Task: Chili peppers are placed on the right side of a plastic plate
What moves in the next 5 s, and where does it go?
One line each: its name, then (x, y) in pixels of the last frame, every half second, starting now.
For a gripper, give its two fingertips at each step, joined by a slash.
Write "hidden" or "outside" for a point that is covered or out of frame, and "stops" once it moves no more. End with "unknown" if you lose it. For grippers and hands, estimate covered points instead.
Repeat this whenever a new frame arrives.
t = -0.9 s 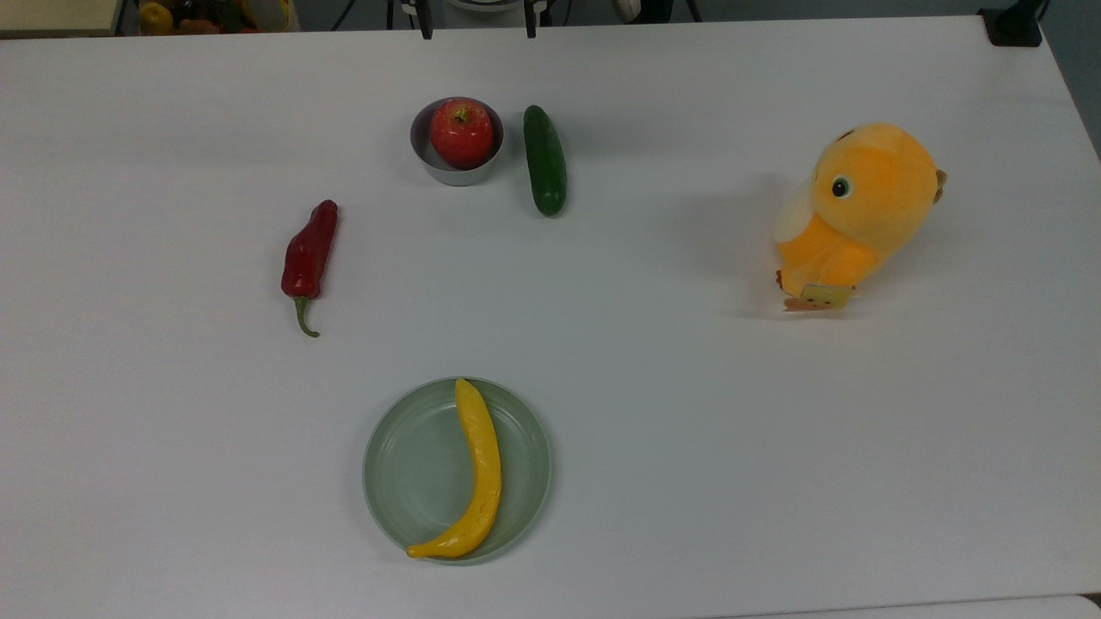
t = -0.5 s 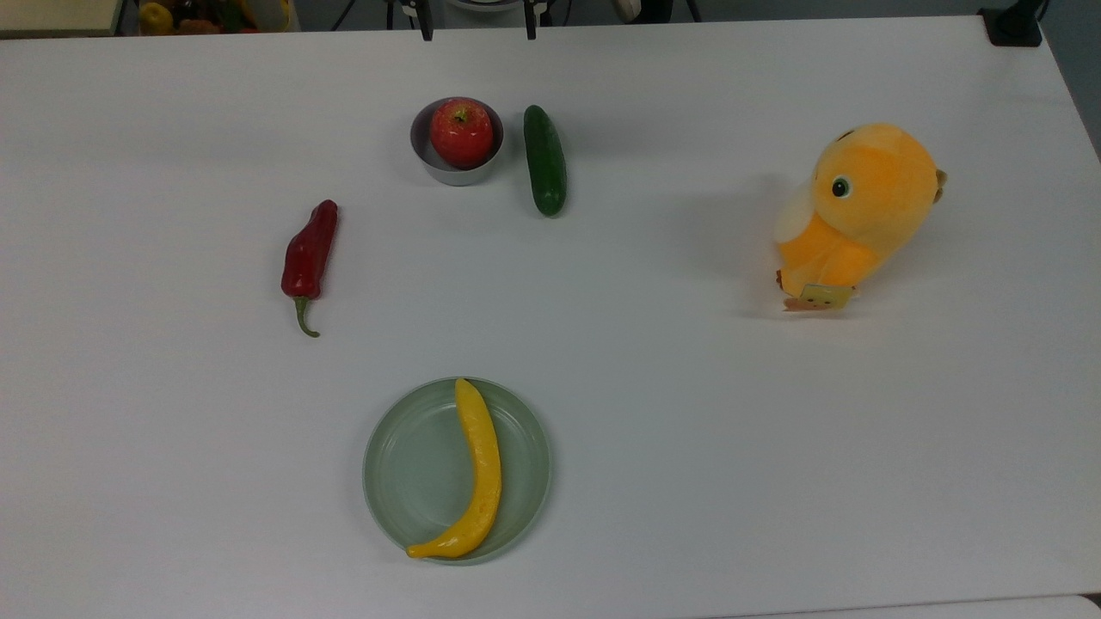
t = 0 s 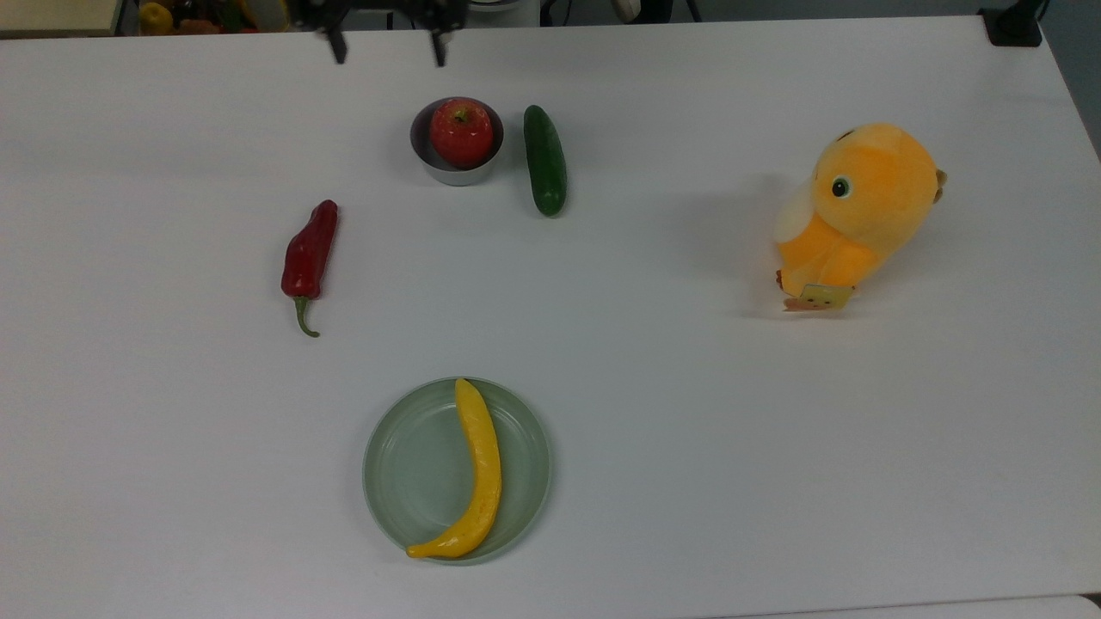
red chili pepper: (308, 260) (308, 260) (308, 260) (308, 260) (306, 261) (292, 275) (266, 323) (262, 400) (284, 444) (305, 457) (321, 467)
gripper: (345, 61)/(436, 63) (298, 163)/(378, 172) (272, 216)/(347, 229) (274, 241)/(343, 253) (290, 249)/(329, 253) (295, 251)/(321, 254) (259, 297)/(289, 301) (257, 390)/(287, 396) (288, 438)/(317, 443) (303, 443)/(334, 448) (288, 436)/(362, 449)

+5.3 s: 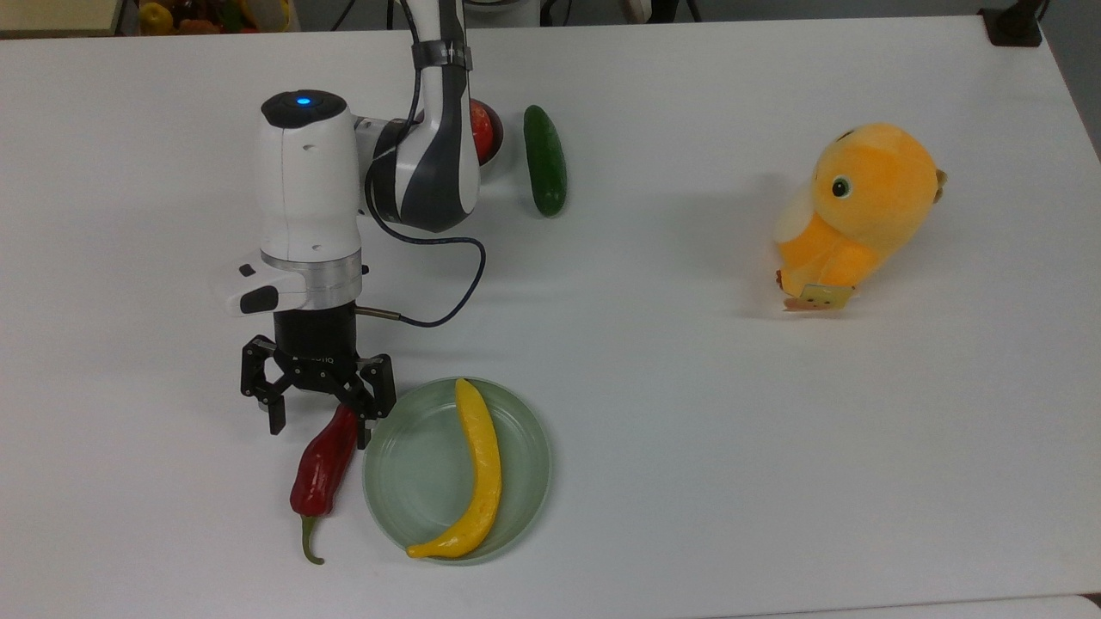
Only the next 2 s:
gripper: (283, 435)/(361, 448) (249, 407)/(336, 422) (276, 260)/(364, 271) (331, 65)/(420, 77) (408, 43)/(502, 42)

